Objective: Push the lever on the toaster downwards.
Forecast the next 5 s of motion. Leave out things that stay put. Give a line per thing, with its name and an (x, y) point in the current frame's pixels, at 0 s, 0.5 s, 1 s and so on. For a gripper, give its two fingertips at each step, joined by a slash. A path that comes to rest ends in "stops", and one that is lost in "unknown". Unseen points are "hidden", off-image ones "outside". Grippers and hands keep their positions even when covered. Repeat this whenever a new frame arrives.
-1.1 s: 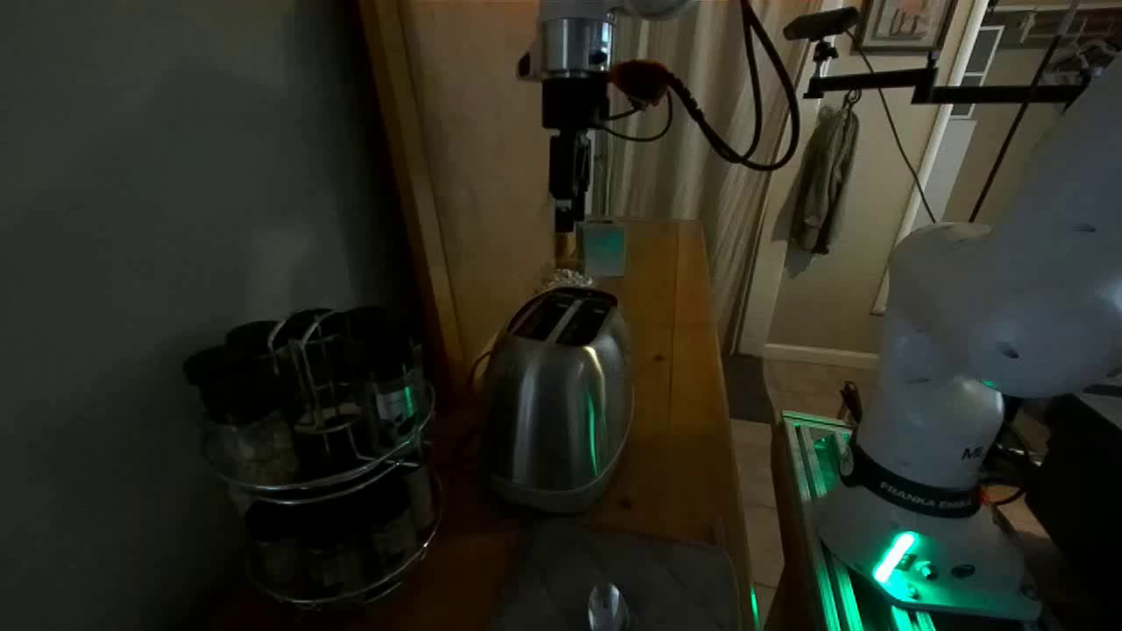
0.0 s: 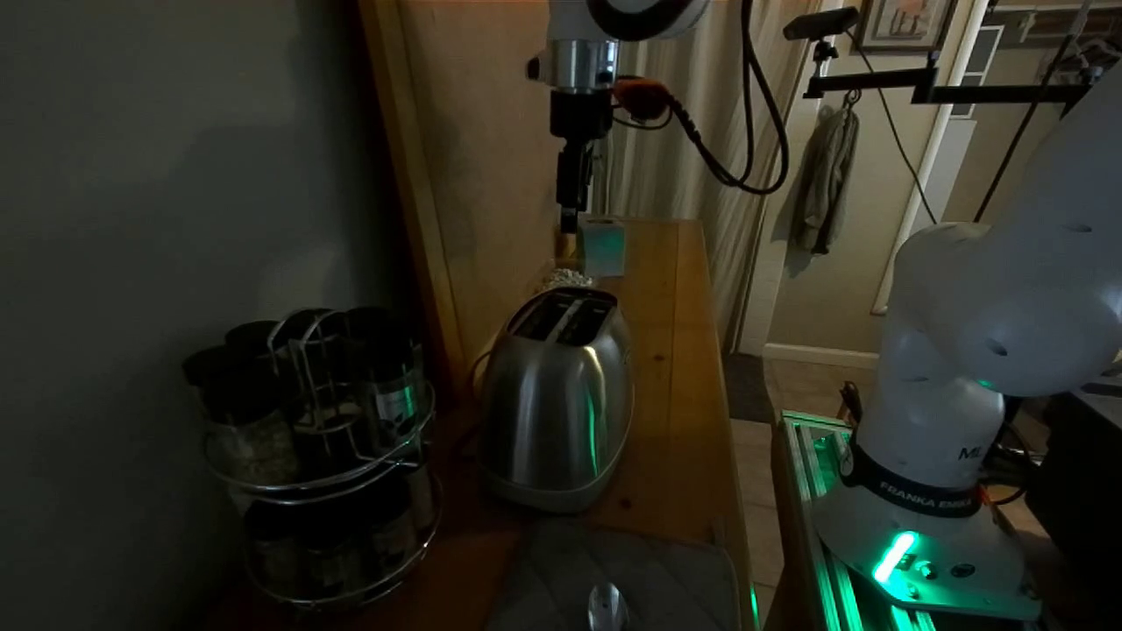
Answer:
gripper: (579, 210)/(569, 231) (606, 236)/(598, 250) (614, 264)/(613, 266) (612, 274)/(612, 274) (604, 282)/(604, 283) (592, 289)/(592, 289) (594, 299)/(594, 299) (596, 306)/(596, 306) (595, 311)/(595, 311) (596, 318)/(596, 318) (596, 322)/(595, 322)

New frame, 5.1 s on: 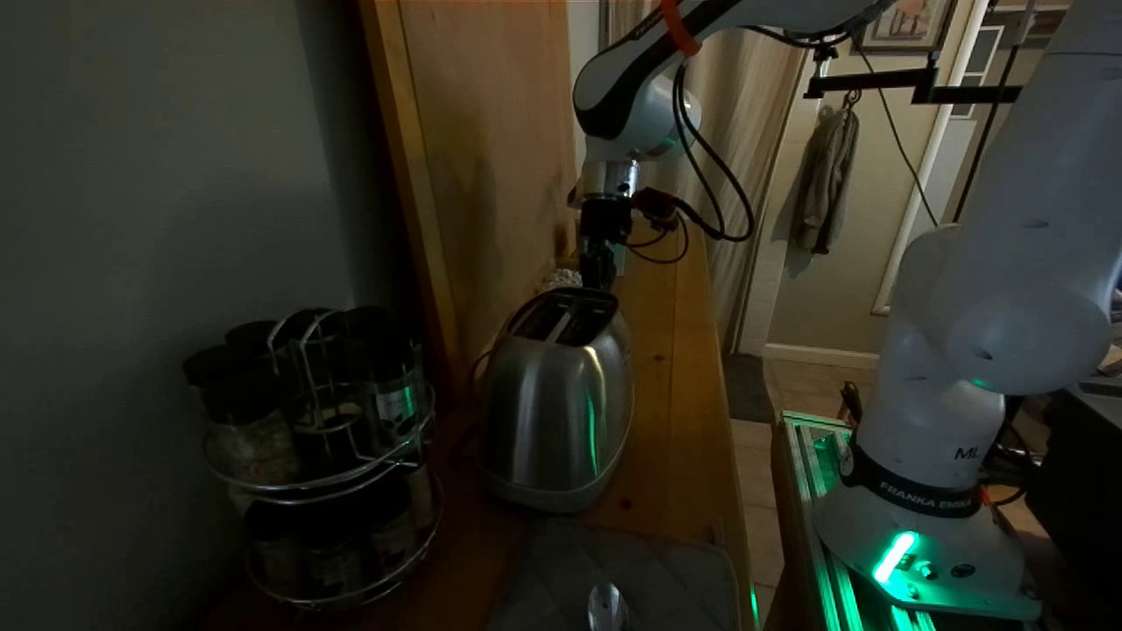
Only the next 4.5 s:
gripper: (596, 322)/(596, 322) (596, 324)/(596, 324) (596, 326)/(596, 326) (596, 327)/(596, 327) (596, 327)/(596, 327) (594, 326)/(594, 326) (577, 313)/(577, 313) (568, 303)/(567, 303) (567, 278)/(560, 284) (570, 239)/(553, 254)

